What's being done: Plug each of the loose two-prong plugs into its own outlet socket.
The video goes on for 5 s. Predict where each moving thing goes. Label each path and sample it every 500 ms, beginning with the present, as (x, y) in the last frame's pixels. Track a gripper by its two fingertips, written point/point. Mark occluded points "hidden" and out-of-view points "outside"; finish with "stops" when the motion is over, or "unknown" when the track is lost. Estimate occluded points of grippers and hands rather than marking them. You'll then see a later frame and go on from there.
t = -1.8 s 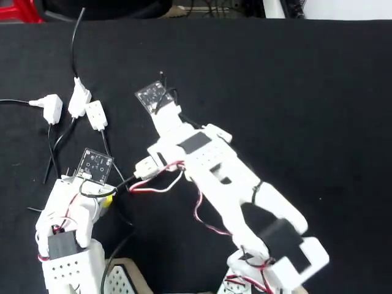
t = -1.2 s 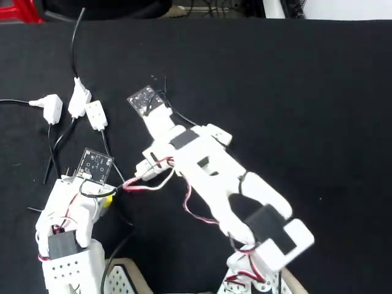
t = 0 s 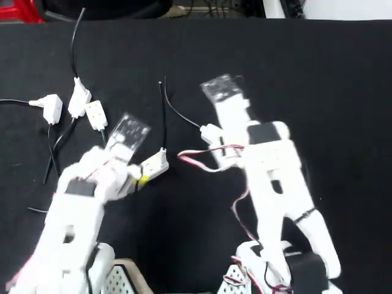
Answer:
white outlet socket with black cord: (154, 166) (154, 164) (151, 154) (123, 110) (119, 95) (116, 97) (117, 97) stops
white two-prong plug with black cord: (162, 156) (163, 152) hidden hidden hidden hidden (112, 80) (115, 82) stops
white outlet socket with black cord: (96, 115) (96, 115) (96, 115) hidden hidden (96, 115) (96, 115) (96, 115) (95, 119) (92, 124) (104, 123)
white two-prong plug with black cord: hidden hidden hidden (97, 174) hidden (97, 174) (97, 174) (97, 174) (97, 174) (98, 174) (99, 182)
left gripper: (143, 181)/(121, 169) (159, 172)/(146, 159) (154, 161)/(144, 151) (129, 113)/(115, 108) (125, 95)/(110, 95) (117, 87)/(93, 97) (113, 97)/(85, 106) (109, 113)/(83, 118) (105, 121)/(83, 123) (100, 122)/(83, 125) (110, 118)/(94, 118)
right gripper: (222, 143)/(241, 135) (249, 142)/(269, 138) stops

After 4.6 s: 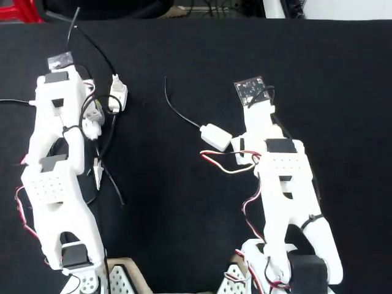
white outlet socket with black cord: (91, 126) (104, 123) hidden (133, 180) (144, 181) (156, 182) stops
white two-prong plug with black cord: (98, 174) (100, 182) (102, 182) hidden hidden (101, 185) (103, 185) (105, 184) (106, 183) (105, 183) (105, 177)
left gripper: (99, 122)/(83, 125) (109, 117)/(93, 117) (119, 143)/(106, 137) (138, 185)/(124, 175) (127, 189)/(108, 181) (116, 193)/(91, 187) (113, 189)/(92, 189) (112, 184)/(95, 185) (113, 179)/(97, 178) (116, 180)/(97, 181) (114, 174)/(99, 175)

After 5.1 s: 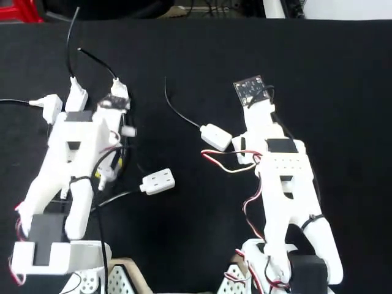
white two-prong plug with black cord: (105, 176) (151, 166) (186, 181) (185, 184) hidden hidden hidden hidden hidden hidden (164, 127)
left gripper: (114, 172)/(99, 173) (159, 169)/(150, 160) (194, 183)/(184, 170) (178, 187)/(158, 175) (131, 201)/(106, 194) (105, 213)/(77, 207) (104, 209)/(78, 203) (103, 206)/(78, 200) (103, 207)/(78, 200) (117, 191)/(87, 185) (141, 163)/(101, 159)
right gripper: (248, 143)/(268, 138) (262, 145)/(282, 139) (291, 150)/(310, 142) (278, 161)/(291, 150) (218, 180)/(219, 163) (180, 191)/(174, 170) (178, 191)/(176, 172) (182, 188)/(179, 177) (179, 174)/(179, 166) (171, 153)/(176, 144) (159, 131)/(170, 124)

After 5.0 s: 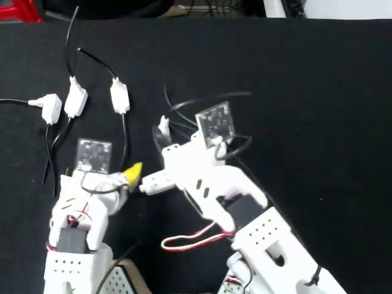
white two-prong plug with black cord: (164, 127) (156, 137) (152, 151) (149, 154) (148, 159) (149, 161) hidden hidden hidden hidden hidden
left gripper: (141, 163)/(101, 159) (145, 142)/(107, 142) (143, 152)/(109, 148) (141, 157)/(109, 152) (141, 156)/(108, 154) (135, 161)/(99, 160) (120, 185)/(85, 179) (116, 189)/(83, 183) stops
right gripper: (159, 131)/(170, 124) (149, 138)/(162, 134) (144, 152)/(157, 148) (141, 153)/(154, 149) (140, 156)/(152, 150) (149, 160)/(158, 154) (169, 165)/(178, 161) (171, 169)/(179, 165) (168, 171)/(176, 167) (167, 173)/(176, 169) (170, 173)/(178, 170)

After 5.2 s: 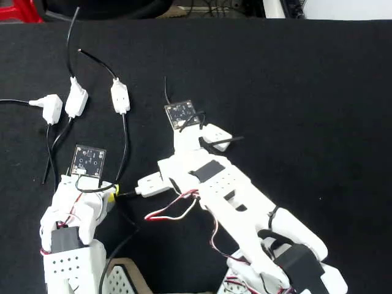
white outlet socket with black cord: (153, 184) (153, 184) (151, 186) (148, 187) (150, 187) (152, 188) (152, 188) (149, 187) (135, 153) (142, 125) (142, 124)
left gripper: (116, 189)/(83, 183) (116, 189)/(83, 183) (116, 189)/(83, 183) (116, 189)/(83, 183) (130, 187)/(99, 179) (143, 185)/(116, 175) (153, 186)/(132, 175) (158, 189)/(145, 178) (145, 151)/(130, 145) (153, 126)/(136, 119) (172, 118)/(139, 111)
right gripper: (170, 174)/(178, 170) (163, 175)/(171, 171) (158, 178)/(168, 173) (154, 180)/(164, 175) (176, 177)/(189, 168) (198, 173)/(213, 162) (213, 170)/(230, 156) (216, 167)/(233, 153) (224, 166)/(241, 151) (232, 165)/(248, 152) (277, 161)/(297, 154)

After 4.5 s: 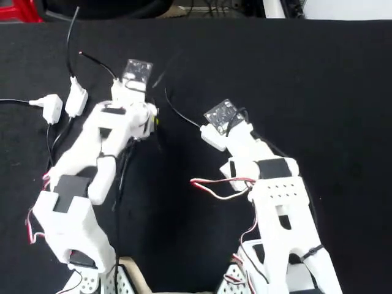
white outlet socket with black cord: (216, 137) (216, 137) (216, 137) (216, 137) (209, 158) (205, 172) (202, 167) (196, 158) (190, 149) (191, 147) (192, 146)
left gripper: (153, 126)/(136, 119) (172, 118)/(139, 111) (219, 115)/(175, 112) (223, 120)/(189, 121) (211, 144)/(192, 143) (207, 157)/(193, 153) (205, 166)/(193, 154) (199, 180)/(192, 158) (194, 194)/(191, 162) (196, 189)/(193, 161) (199, 185)/(195, 161)
right gripper: (232, 165)/(248, 152) (277, 161)/(297, 154) (304, 175)/(325, 174) (316, 184)/(337, 185) (320, 186)/(341, 189) (320, 187)/(341, 188) (322, 186)/(342, 186) (324, 186)/(344, 184) (326, 185)/(347, 181) stops

